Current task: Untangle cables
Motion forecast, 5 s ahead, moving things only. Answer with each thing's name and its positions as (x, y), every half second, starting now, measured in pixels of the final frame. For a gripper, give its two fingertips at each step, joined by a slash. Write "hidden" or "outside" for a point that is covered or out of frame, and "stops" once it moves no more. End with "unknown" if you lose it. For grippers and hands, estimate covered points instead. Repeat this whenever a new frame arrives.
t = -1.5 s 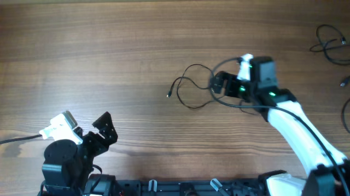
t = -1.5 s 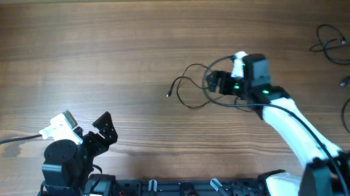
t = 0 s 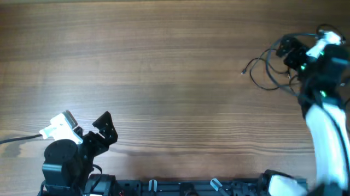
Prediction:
robot's left gripper: (82, 126)/(108, 113) (82, 126)/(108, 113) (82, 126)/(108, 113) (82, 126)/(108, 113) (82, 126)/(108, 113) (82, 126)/(108, 113) (82, 126)/(108, 113) (82, 126)/(108, 113) (82, 126)/(108, 113) (83, 129)/(109, 118) (100, 106)/(126, 104)
robot's right gripper: (284, 38)/(306, 51) (282, 71)/(295, 93) (275, 82)/(288, 105) (259, 84)/(275, 103) (254, 90)/(272, 105) (268, 97)/(296, 99) (257, 96)/(284, 94) (253, 99)/(283, 99) stops

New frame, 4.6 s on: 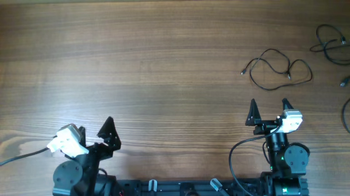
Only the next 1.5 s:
robot's left gripper: (84, 126)/(110, 117) (101, 104)/(128, 105) (102, 103)/(131, 106) (102, 103)/(131, 106)

